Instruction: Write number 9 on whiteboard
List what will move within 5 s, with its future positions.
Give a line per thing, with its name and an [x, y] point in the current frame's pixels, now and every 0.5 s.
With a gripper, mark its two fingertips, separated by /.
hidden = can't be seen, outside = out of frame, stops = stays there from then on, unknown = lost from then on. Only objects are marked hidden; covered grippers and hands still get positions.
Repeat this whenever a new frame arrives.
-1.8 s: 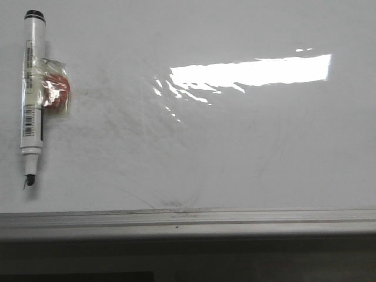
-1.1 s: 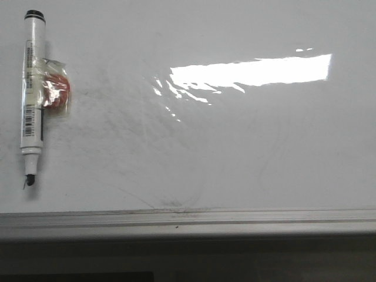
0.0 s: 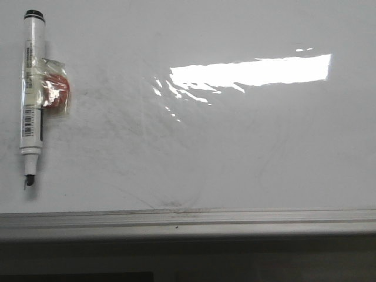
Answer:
white marker with taped red magnet: [36, 94] [36, 94] [36, 94] [36, 94] [36, 94] [36, 94] [37, 94] [47, 92] [82, 74] [93, 71] [94, 70]
left black gripper: outside outside outside outside outside outside [36, 112]/[23, 111] [53, 126]/[43, 120] [78, 123]/[63, 109] [89, 125]/[71, 105] [89, 125]/[72, 103]
right black gripper: outside outside outside outside outside outside outside outside [267, 29]/[303, 34] [131, 22]/[192, 28] [88, 39]/[123, 40]

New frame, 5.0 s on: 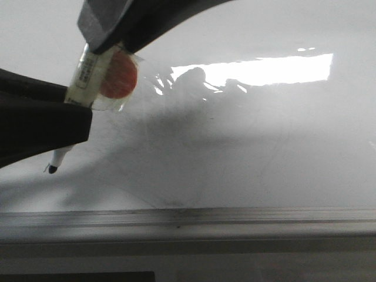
white marker with taped red magnet: [94, 70] [103, 69] [131, 57] [158, 45] [185, 32] [119, 49] [97, 55] [68, 54] [41, 71] [34, 86] [33, 89]
left black gripper: [89, 125]/[72, 103] [92, 131]/[76, 107] [63, 118]/[51, 99] [35, 106]/[25, 90] [7, 93]/[0, 82] [36, 113]/[23, 92] [70, 132]/[52, 111] [70, 127]/[53, 115] [51, 129]/[37, 124] [50, 134]/[28, 135] [56, 130]/[23, 138]
right black gripper: [88, 39]/[123, 40] [96, 40]/[130, 41] [129, 27]/[160, 27] [163, 13]/[190, 14] [197, 0]/[220, 0] [120, 2]/[154, 7] [92, 6]/[131, 13] [72, 5]/[135, 20] [65, 1]/[143, 20] [69, 0]/[146, 14] [73, 0]/[149, 9]

